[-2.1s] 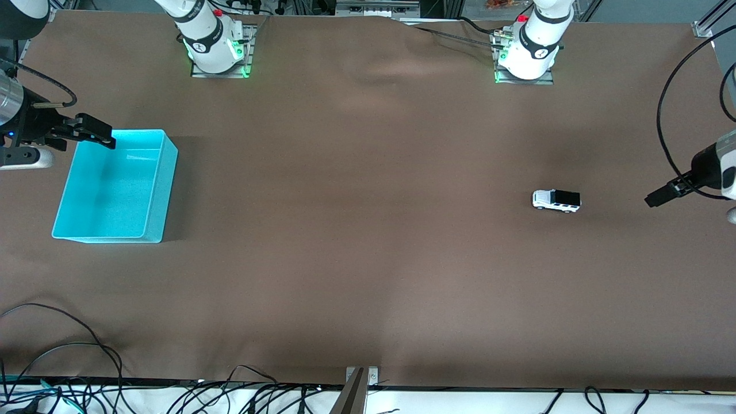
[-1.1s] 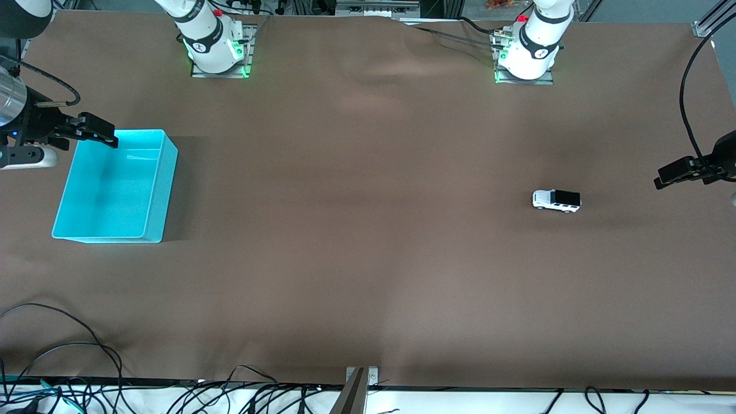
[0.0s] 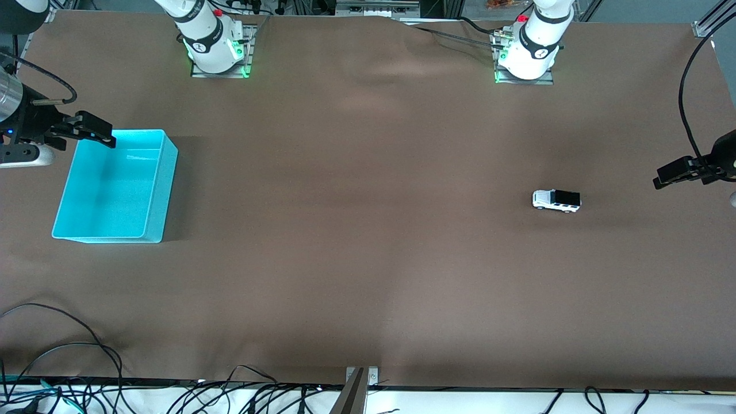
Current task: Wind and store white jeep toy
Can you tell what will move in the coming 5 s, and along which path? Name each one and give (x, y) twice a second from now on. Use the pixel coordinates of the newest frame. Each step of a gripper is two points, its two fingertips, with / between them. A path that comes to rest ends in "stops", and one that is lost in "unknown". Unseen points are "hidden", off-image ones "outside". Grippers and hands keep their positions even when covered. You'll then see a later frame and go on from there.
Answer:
robot's left gripper: (657, 184)/(701, 180) (657, 184)/(701, 180) (657, 184)/(701, 180) (655, 184)/(698, 179) (649, 188)/(688, 177) (647, 189)/(685, 175) (645, 189)/(682, 175) (633, 193)/(663, 168) (604, 195)/(620, 162) (585, 207)/(586, 175) (574, 210)/(570, 181)

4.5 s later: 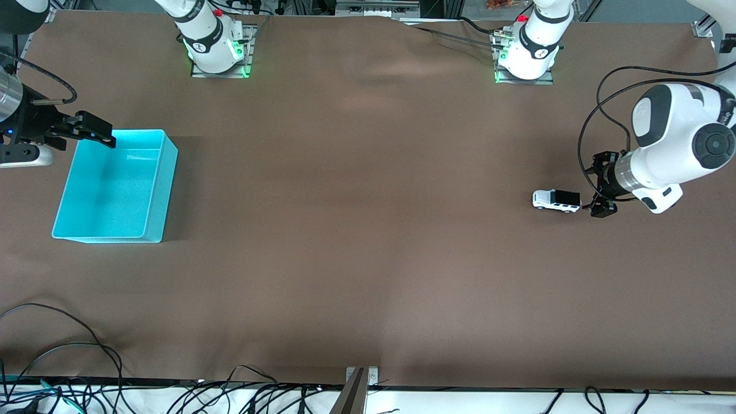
white jeep toy with black roof: (557, 200) (557, 200) (557, 200) (557, 200) (552, 202) (534, 198) (540, 198) (558, 200) (569, 201) (564, 200) (558, 200)
robot's left gripper: (585, 207)/(586, 175) (574, 210)/(570, 181) (565, 214)/(562, 185) (562, 208)/(560, 192) (558, 208)/(555, 193) (538, 204)/(536, 189) (542, 205)/(541, 190) (562, 206)/(560, 191) (588, 208)/(586, 193) (593, 208)/(591, 194) (595, 213)/(591, 186)

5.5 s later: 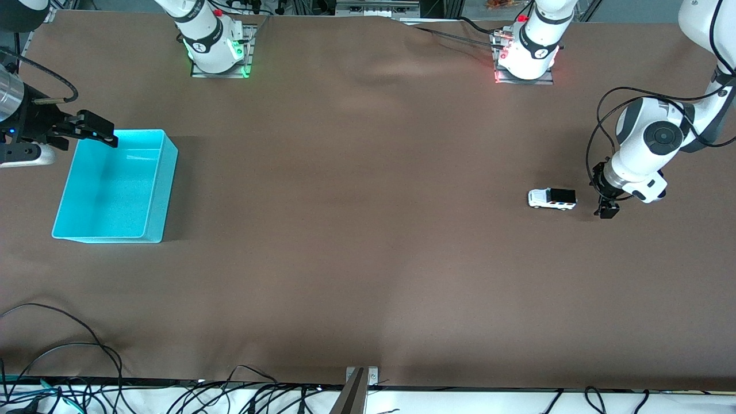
white jeep toy with black roof: (552, 199) (517, 196) (479, 193) (438, 191) (402, 188) (369, 186) (350, 185) stops
robot's left gripper: (597, 214)/(592, 186) (597, 214)/(592, 186) (597, 214)/(592, 186) (603, 214)/(601, 186) (650, 226)/(650, 194) (661, 228)/(672, 196) (684, 219)/(714, 194) (690, 202)/(729, 183) (691, 188)/(733, 179) (670, 169)/(714, 161) (661, 145)/(706, 138)

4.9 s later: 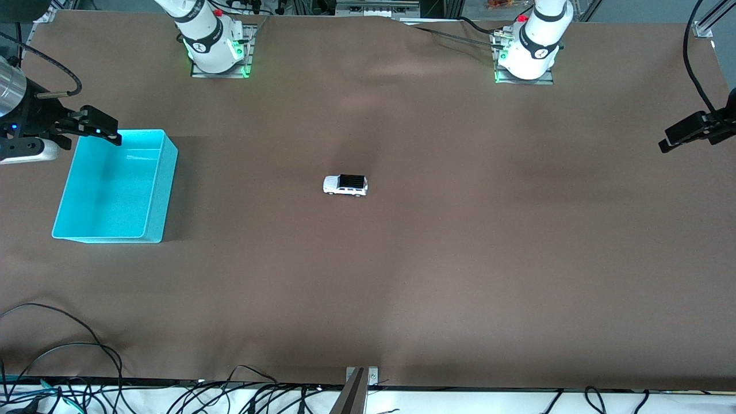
robot's left gripper: (663, 147)/(708, 140) (658, 145)/(703, 138) (629, 141)/(673, 138) stops
robot's right gripper: (72, 145)/(118, 141) (74, 148)/(119, 144) (89, 153)/(133, 151) (172, 173)/(208, 184) (226, 177)/(251, 198) (277, 160)/(291, 187) (308, 154)/(313, 182) (329, 150)/(331, 178) (337, 157)/(339, 185) (341, 168)/(342, 195) (343, 166)/(344, 193)

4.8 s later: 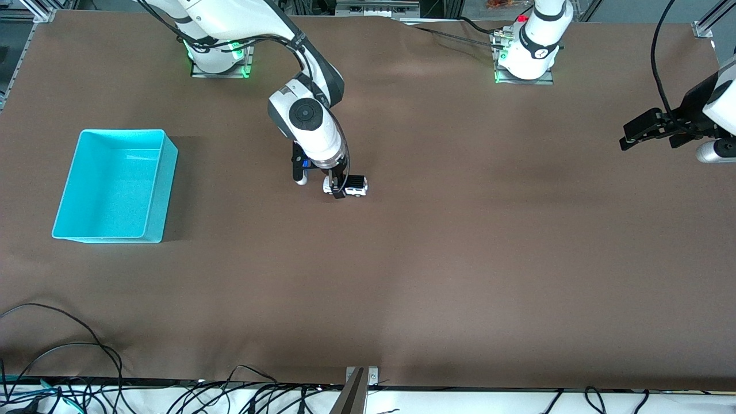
white jeep toy with black roof: (345, 185) (345, 185) (345, 184) (344, 184) (332, 186) (311, 188) (285, 190) (247, 190) (207, 181) (171, 170) (140, 166)
robot's right gripper: (341, 167)/(343, 194) (344, 165)/(346, 192) (345, 167)/(347, 194) (347, 176)/(348, 190) (338, 179)/(338, 194) (309, 182)/(309, 198) (284, 184)/(287, 201) (247, 183)/(255, 199) (201, 172)/(211, 186) (163, 164)/(176, 176) (131, 158)/(145, 167)

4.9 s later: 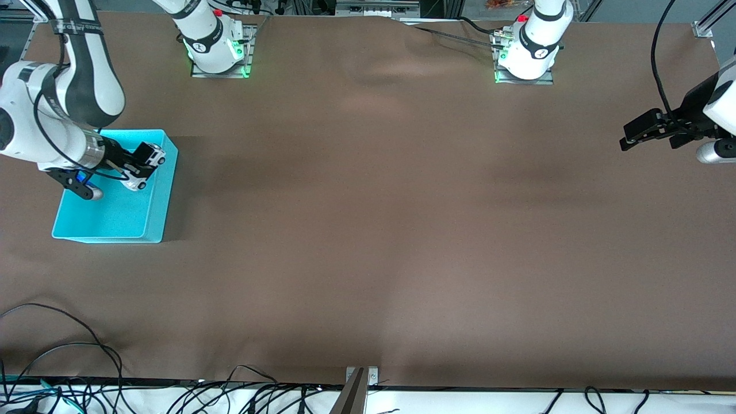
white jeep toy with black roof: (143, 166) (132, 166) (121, 167) (113, 168) (117, 170) (121, 171) stops
robot's right gripper: (137, 159)/(151, 169) (111, 154)/(126, 162) (102, 158)/(118, 164) (107, 165)/(123, 170) (116, 167)/(131, 173) (116, 167)/(131, 173) (114, 167)/(132, 173) (107, 164)/(135, 174) (103, 162)/(133, 172) (92, 156)/(124, 166) (78, 152)/(111, 162)

